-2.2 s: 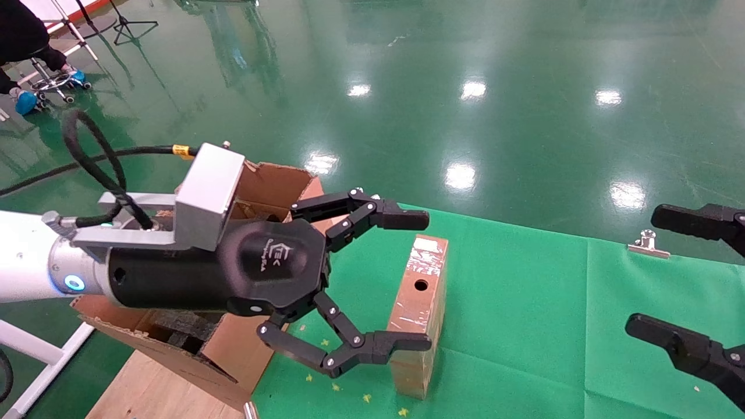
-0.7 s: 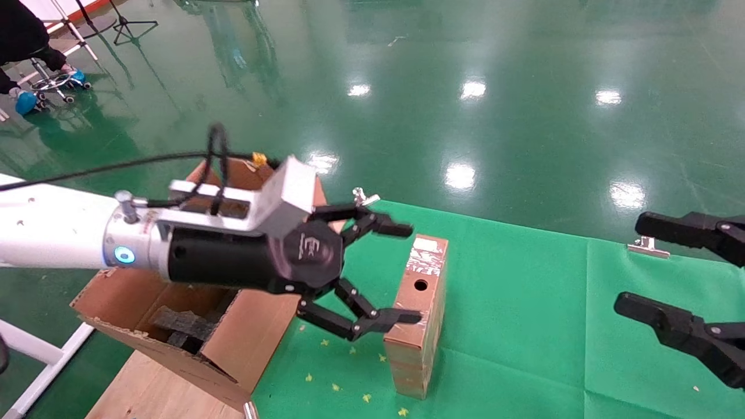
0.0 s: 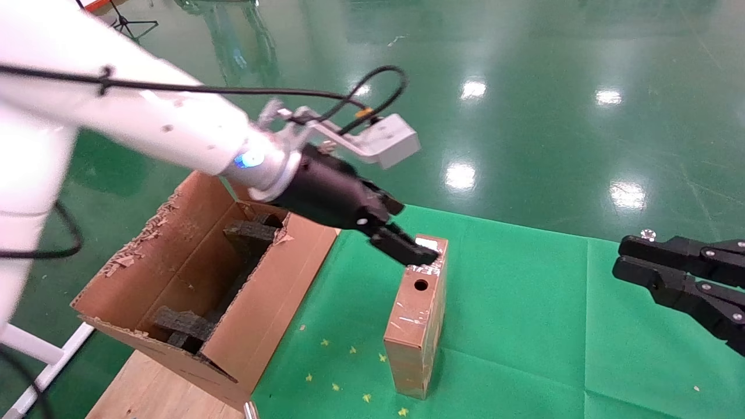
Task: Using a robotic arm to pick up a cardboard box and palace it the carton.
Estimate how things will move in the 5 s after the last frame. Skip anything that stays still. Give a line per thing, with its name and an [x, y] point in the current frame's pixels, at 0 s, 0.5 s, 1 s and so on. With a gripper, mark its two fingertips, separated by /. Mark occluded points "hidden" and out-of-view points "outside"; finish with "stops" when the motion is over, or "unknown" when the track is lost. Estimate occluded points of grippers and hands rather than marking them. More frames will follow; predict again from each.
small brown cardboard box: [417, 315] [417, 315] [417, 315] [417, 315] [412, 315] [382, 234] [318, 196] [240, 222] [176, 244] [165, 255] [177, 271]
robot's left gripper: [432, 268]/[407, 227] [448, 292]/[414, 256] [446, 305]/[413, 269] [446, 304]/[414, 270] [444, 296]/[421, 272] [404, 198]/[395, 186] [259, 97]/[249, 88] [192, 191]/[184, 184] [161, 234]/[153, 228] [158, 238]/[150, 232] [182, 261]/[174, 256]
robot's right gripper: [734, 303]/[740, 282] [735, 295]/[736, 289] [735, 294]/[737, 289] [734, 302]/[740, 282] [738, 327]/outside outside outside stops

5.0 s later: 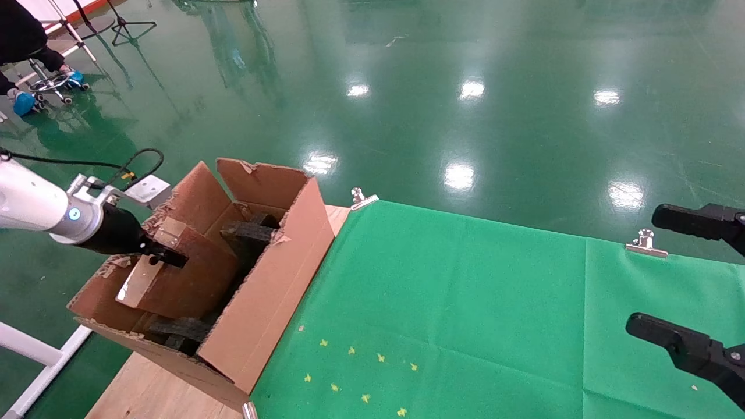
small brown cardboard box: [177, 271] [185, 271] [189, 267] [216, 293] stops
robot's left gripper: [182, 261]/[174, 256] [190, 264]/[181, 259] [192, 266]/[175, 256] [231, 216]/[208, 202] [235, 186]/[211, 170] [259, 176]/[236, 154] [301, 176]/[281, 143] [349, 205]/[335, 155] [397, 298]/[396, 212] [412, 374]/[421, 260] [410, 357]/[416, 249]

